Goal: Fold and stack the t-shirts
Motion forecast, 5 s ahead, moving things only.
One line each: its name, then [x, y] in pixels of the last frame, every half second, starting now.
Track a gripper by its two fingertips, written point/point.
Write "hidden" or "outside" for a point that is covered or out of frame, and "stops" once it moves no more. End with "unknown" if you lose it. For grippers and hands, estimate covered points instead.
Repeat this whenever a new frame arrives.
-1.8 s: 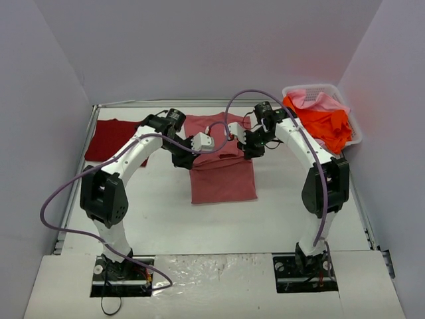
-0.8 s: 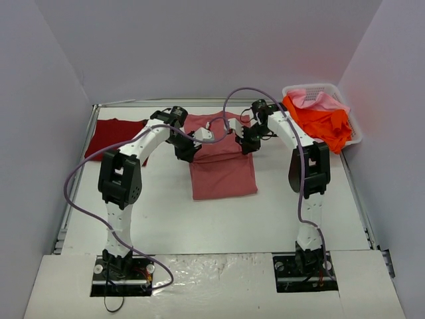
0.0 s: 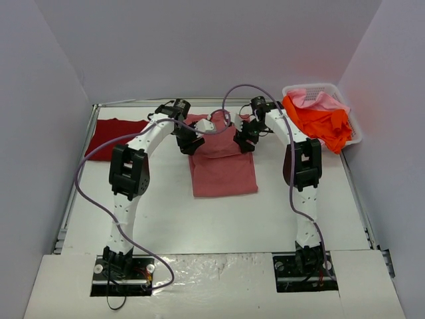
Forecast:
robot's left gripper: [192, 146]/[193, 154] [184, 137]/[187, 145] [161, 156]/[167, 163] [157, 161]/[163, 168] [156, 161]/[163, 168] [152, 157]/[162, 168] [148, 147]/[165, 164] [137, 158]/[156, 170] [160, 166]/[171, 186] [190, 178]/[193, 196] [196, 183]/[197, 198]
robot's right gripper: [241, 152]/[242, 142] [239, 140]/[243, 130] [226, 159]/[226, 159] [220, 170]/[220, 170] [216, 158]/[216, 158] [224, 148]/[224, 148] [246, 156]/[261, 139] [257, 176]/[274, 165] [266, 179]/[283, 166] [273, 175]/[291, 164] [275, 177]/[293, 166]

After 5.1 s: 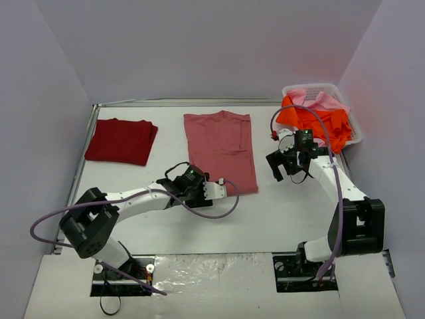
dusty pink t-shirt: [221, 156] [221, 156] [221, 156] [220, 156] [219, 157] [218, 157] [218, 159] [217, 168] [216, 176] [215, 179] [213, 180]
robot's left gripper: [196, 184]/[198, 198] [196, 193]/[197, 197] [197, 195]/[197, 195] [200, 195]/[200, 195] [197, 198]/[197, 198] [197, 197]/[197, 198] [196, 198]/[197, 198] [195, 196]/[195, 196] [184, 206]/[184, 206] [183, 206]/[183, 206] [178, 188]/[178, 189]
robot's right gripper: [275, 177]/[293, 166] [275, 177]/[294, 166] [273, 177]/[291, 167] [263, 192]/[270, 172] [251, 199]/[251, 184] [250, 205]/[250, 194] [250, 195]/[250, 195] [251, 190]/[251, 190] [252, 197]/[252, 197] [249, 192]/[249, 192] [241, 171]/[241, 171]

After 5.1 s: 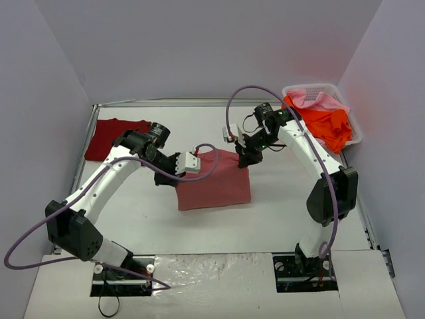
dusty pink t-shirt: [212, 180] [212, 178] [212, 175] [212, 175] [212, 175] [212, 175] [212, 175] [214, 173] [221, 167] [231, 161] [231, 163]
robot's left gripper: [177, 184]/[177, 184] [177, 167]/[177, 167] [177, 166]/[177, 167] [175, 146]/[176, 151] [153, 134]/[163, 145] [115, 147]/[137, 153] [98, 155]/[120, 154] [95, 159]/[116, 156] [102, 161]/[122, 158] [124, 163]/[140, 159] [165, 170]/[174, 160]
robot's right gripper: [239, 167]/[239, 167] [233, 150]/[233, 150] [228, 154]/[228, 153] [231, 151]/[232, 141] [228, 133]/[238, 112] [228, 168]/[234, 156] [189, 194]/[192, 182] [187, 206]/[188, 196] [191, 197]/[191, 197] [205, 182]/[205, 182] [206, 181]/[206, 181]

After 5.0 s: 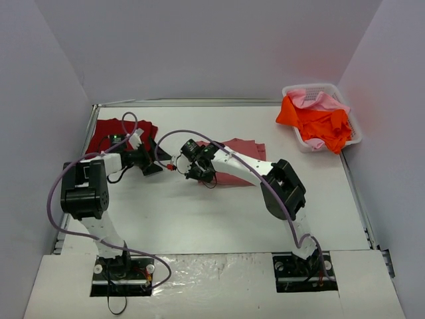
dusty pink t-shirt: [231, 163] [231, 163] [231, 163] [231, 163] [231, 164] [227, 162] [204, 150] [171, 137] [155, 139] [142, 137] [135, 134]
robot's left gripper: [163, 169]/[172, 160] [187, 173]/[196, 162] [197, 170]/[205, 159] [204, 169]/[210, 161] [209, 169]/[209, 169] [207, 164]/[207, 163] [183, 145]/[184, 145] [150, 127]/[151, 127] [134, 124]/[134, 125] [123, 117]/[123, 117] [116, 115]/[116, 115]
robot's right gripper: [206, 182]/[206, 182] [207, 181]/[207, 181] [205, 178]/[205, 178] [205, 178]/[205, 178] [205, 185]/[208, 174] [250, 198]/[257, 180] [257, 199]/[268, 184] [257, 204]/[268, 191] stops

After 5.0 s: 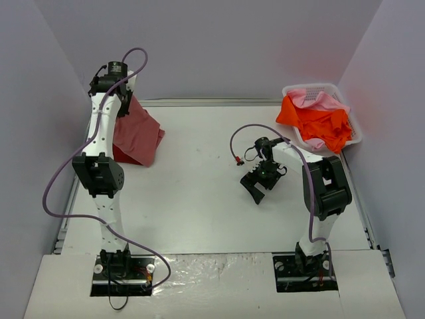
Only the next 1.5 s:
dusty pink t-shirt: [135, 134] [130, 138] [128, 140] [124, 141]
robot's left gripper: [116, 115]/[117, 115] [105, 124]/[106, 124] [94, 126]/[102, 128] [77, 111]/[90, 114]

